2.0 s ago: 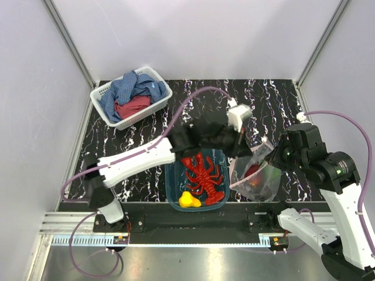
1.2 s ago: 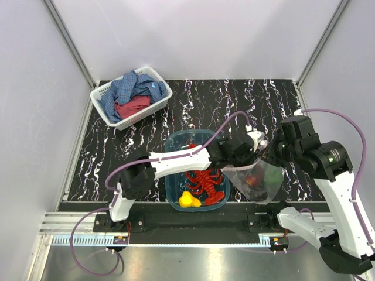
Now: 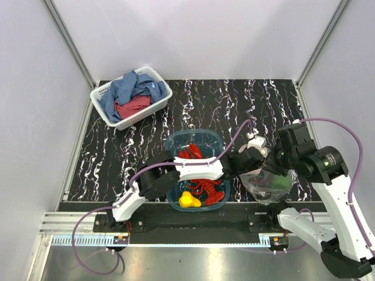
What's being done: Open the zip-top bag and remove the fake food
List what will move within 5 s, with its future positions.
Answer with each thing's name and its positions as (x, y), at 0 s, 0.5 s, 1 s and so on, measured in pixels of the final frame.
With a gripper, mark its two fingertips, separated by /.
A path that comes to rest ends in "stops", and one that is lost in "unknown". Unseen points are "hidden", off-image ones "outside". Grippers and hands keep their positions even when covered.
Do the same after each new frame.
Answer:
clear zip-top bag: (268, 177) (264, 175) (257, 171) (256, 171) (257, 171) (259, 170) (258, 170) (257, 170) (262, 168) (257, 167) (249, 164)
red fake apple: hidden hidden (258, 165) (257, 164) hidden hidden (255, 164) hidden hidden hidden (251, 162)
dark purple fake fruit: (265, 194) (260, 191) (252, 187) (251, 187) (252, 187) (253, 185) (252, 185) (251, 184) (254, 182) (250, 180) (239, 178)
green fake bell pepper: (280, 182) (277, 181) (270, 178) (269, 177) (270, 177) (273, 179) (274, 179) (272, 179) (275, 179) (271, 176) (262, 174)
robot's left gripper: (254, 168)/(267, 173) (251, 168)/(263, 174) (255, 168)/(256, 168) (247, 171)/(254, 174) (241, 161)/(258, 168) (252, 159)/(259, 162) (253, 161)/(253, 161) (246, 164)/(263, 173) (254, 161)/(264, 166) (248, 159)/(259, 165) (241, 162)/(254, 166)
robot's right gripper: (261, 166)/(261, 166) (264, 165)/(264, 165) (269, 167)/(269, 167) (261, 166)/(261, 166) (260, 165)/(260, 165) (260, 165)/(260, 165) (263, 164)/(263, 164) (262, 166)/(262, 166) (263, 166)/(263, 166) (263, 165)/(263, 165) (266, 165)/(266, 165)

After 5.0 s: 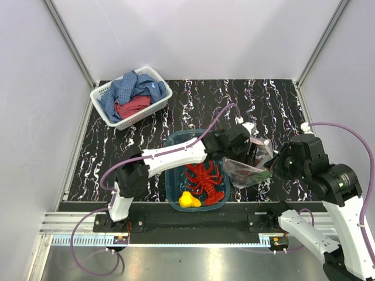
clear zip-top bag: (249, 164) (247, 157) (248, 152) (254, 171) (257, 166) (268, 159) (270, 158) (259, 165) (249, 172) (247, 172) (250, 169)
red fake apple: (251, 162) hidden hidden (254, 151) (249, 147) (213, 154) (192, 159) (185, 163) (179, 167) stops
dark purple fake fruit: (239, 178) hidden hidden (248, 193) (249, 189) (262, 183) (269, 182) (267, 188) (264, 193) (261, 192) (260, 190)
green fake bell pepper: (262, 174) hidden hidden (267, 184) (268, 178) (279, 169) (283, 166) (272, 171) (263, 175) (261, 173) (264, 171)
robot's left gripper: (241, 162)/(254, 166) (241, 160)/(253, 166) (241, 144)/(255, 151) (243, 148)/(258, 151) (243, 140)/(257, 143) (197, 141)/(210, 141) (182, 155)/(196, 154) (181, 142)/(197, 142) (230, 155)/(232, 156) (240, 165)/(240, 165) (241, 172)/(243, 173)
robot's right gripper: (266, 165)/(266, 165) (268, 158)/(268, 158) (264, 147)/(264, 147) (267, 155)/(267, 155) (272, 156)/(272, 156) (280, 153)/(280, 153) (285, 149)/(285, 149) (261, 157)/(261, 157) (247, 152)/(247, 152) (242, 151)/(242, 151) (241, 143)/(241, 143)

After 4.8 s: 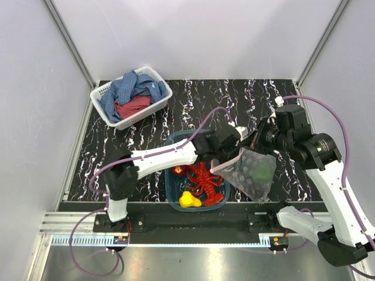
clear zip-top bag: (248, 170) (254, 166) (250, 163) (249, 164) (248, 162) (248, 163) (246, 164) (246, 164) (242, 159) (244, 154) (251, 165)
dark purple fake fruit: (260, 191) (261, 188) hidden hidden hidden hidden hidden hidden hidden hidden (251, 150)
green fake bell pepper: (263, 172) (266, 169) hidden hidden hidden hidden hidden hidden hidden hidden (257, 184)
robot's left gripper: (241, 171)/(242, 171) (245, 169)/(250, 170) (232, 156)/(240, 158) (236, 173)/(245, 176) (230, 163)/(242, 167) (231, 161)/(243, 166) (232, 165)/(247, 171) (232, 169)/(242, 174) (236, 164)/(247, 168) (240, 158)/(250, 164) (253, 150)/(262, 158)
robot's right gripper: (242, 145)/(242, 145) (243, 140)/(243, 140) (245, 138)/(245, 138) (253, 162)/(253, 162) (252, 160)/(252, 160) (253, 160)/(253, 160) (254, 165)/(254, 165) (254, 166)/(254, 166) (261, 157)/(261, 157) (263, 150)/(263, 150) (267, 148)/(267, 148)

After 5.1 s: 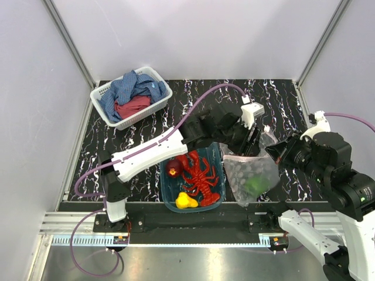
clear zip-top bag: (252, 167) (252, 160) (254, 165) (255, 166) (254, 166) (248, 165) (244, 168) (239, 171) (240, 173) (251, 181) (254, 181)
dark purple fake fruit: (251, 150) (234, 143) hidden (204, 152) (201, 148) (200, 147) hidden hidden hidden (200, 147) (200, 147)
green fake bell pepper: (257, 184) (257, 167) (255, 172) (255, 174) (254, 174) (251, 173) (251, 176) (245, 179) (245, 180) (258, 187) (262, 189)
robot's left gripper: (250, 148)/(260, 155) (239, 138)/(252, 145) (186, 141)/(198, 142) (197, 150)/(210, 153) (199, 140)/(212, 144) (244, 142)/(244, 142) (246, 158)/(246, 158) (244, 156)/(244, 156) (242, 163)/(242, 163) (246, 171)/(255, 175) (251, 179)/(265, 187)
robot's right gripper: (268, 148)/(268, 148) (271, 151)/(271, 151) (274, 157)/(274, 157) (274, 158)/(274, 158) (274, 159)/(274, 159) (263, 153)/(263, 153) (255, 150)/(255, 150) (248, 147)/(248, 147) (250, 152)/(250, 152) (257, 164)/(257, 164) (262, 176)/(262, 176)

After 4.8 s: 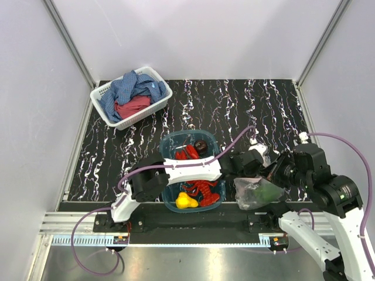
clear zip-top bag: (258, 185) (249, 176) (246, 176) (248, 182) (249, 186) (250, 171) (251, 156) (251, 151) (255, 151) (251, 155) (256, 154)
green fake bell pepper: (267, 192) (256, 185) (253, 185) (257, 189) (250, 196) (251, 179) (253, 165) (257, 159) (258, 152) (261, 149) (259, 145)
robot's left gripper: (247, 177)/(259, 184) (243, 170)/(257, 177) (244, 166)/(254, 170) (246, 179)/(260, 186) (244, 187)/(260, 197) (244, 177)/(256, 185) (250, 155)/(263, 164) (246, 159)/(257, 168) (259, 149)/(270, 152) (264, 151)/(273, 146) (267, 149)/(268, 140)
robot's right gripper: (259, 173)/(259, 173) (252, 169)/(252, 169) (248, 166)/(248, 166) (252, 175)/(252, 175) (255, 179)/(255, 179) (258, 179)/(258, 179) (268, 166)/(268, 166) (272, 155)/(272, 155) (271, 161)/(271, 161) (273, 158)/(273, 158) (277, 157)/(277, 157)

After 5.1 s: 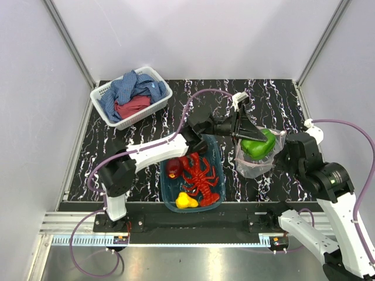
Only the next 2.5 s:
clear zip-top bag: (258, 153) (257, 150) (255, 147) (265, 139) (261, 139) (253, 137)
green fake bell pepper: (258, 144) (208, 136) (191, 147) (183, 150) stops
robot's left gripper: (267, 146)/(267, 138) (207, 133)/(220, 132) (178, 148)/(193, 149) (176, 145)/(195, 149) (171, 139)/(191, 141) (158, 150)/(177, 150)
robot's right gripper: (277, 157)/(277, 157) (277, 153)/(277, 153) (272, 147)/(272, 147) (283, 132)/(283, 132) (258, 123)/(262, 124) (231, 112)/(253, 114)

